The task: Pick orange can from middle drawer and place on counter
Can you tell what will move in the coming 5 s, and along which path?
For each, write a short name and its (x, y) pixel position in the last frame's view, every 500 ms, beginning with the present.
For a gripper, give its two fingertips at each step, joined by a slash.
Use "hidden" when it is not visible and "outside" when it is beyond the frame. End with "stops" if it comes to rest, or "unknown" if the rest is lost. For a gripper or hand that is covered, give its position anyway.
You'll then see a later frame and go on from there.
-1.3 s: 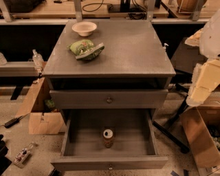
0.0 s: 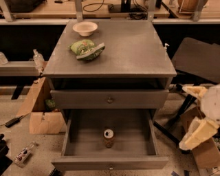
robot gripper: (183, 88)/(181, 147) (182, 99)/(173, 150) (186, 98)/(176, 149) (168, 106)/(159, 152) (149, 115)/(141, 155) (135, 118)/(127, 154) (132, 117)/(124, 151) (125, 114)/(119, 147) (119, 113)/(115, 144) (113, 117)/(110, 148) (107, 124)/(105, 146)

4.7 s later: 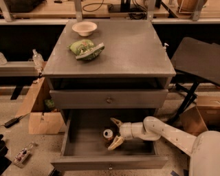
orange can: (108, 139) (108, 138) (110, 135) (117, 127) (128, 111) (135, 83) (135, 60) (131, 45) (123, 43) stops
robot gripper: (111, 119)/(109, 149) (105, 126)/(103, 144) (105, 126)/(104, 139) (111, 117)/(110, 130) (123, 100)/(121, 113) (131, 71)/(127, 84) (130, 47)/(125, 59) (126, 33)/(120, 43) (118, 33)/(114, 41) stops

